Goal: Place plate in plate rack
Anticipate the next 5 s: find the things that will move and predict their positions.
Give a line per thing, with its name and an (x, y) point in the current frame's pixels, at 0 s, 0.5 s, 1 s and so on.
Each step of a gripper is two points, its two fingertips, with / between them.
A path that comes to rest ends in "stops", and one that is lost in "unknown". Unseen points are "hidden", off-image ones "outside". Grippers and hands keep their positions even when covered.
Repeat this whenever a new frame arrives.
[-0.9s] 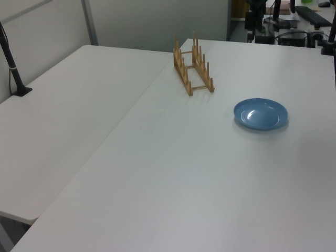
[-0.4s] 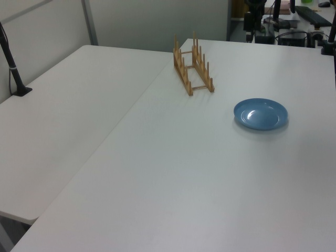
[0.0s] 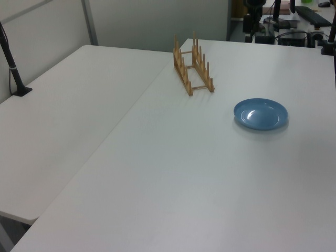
blue plate: (261, 114) (261, 114) (261, 114) (261, 114) (253, 107) (238, 87) (215, 48) (202, 24) (201, 22) (199, 29) (196, 34)
gripper: (255, 32)/(248, 42) (247, 61)/(251, 72) (253, 88)/(260, 94) (254, 98)/(256, 101) (253, 97)/(253, 98) (235, 66)/(235, 67) (221, 26)/(221, 27) (216, 7)/(216, 7) (217, 9)/(216, 9) (217, 14)/(216, 15) (214, 20)/(213, 21)

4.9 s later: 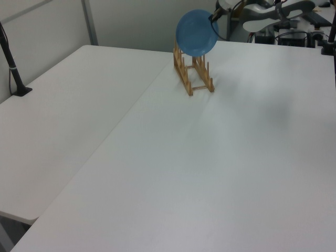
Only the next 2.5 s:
blue plate: (197, 33) (191, 45) (193, 51) stops
gripper: (215, 19)/(214, 20) (207, 30)/(206, 31) (211, 25)/(202, 34) (207, 18)/(191, 27) (220, 28)/(205, 39) (250, 32)/(241, 42)

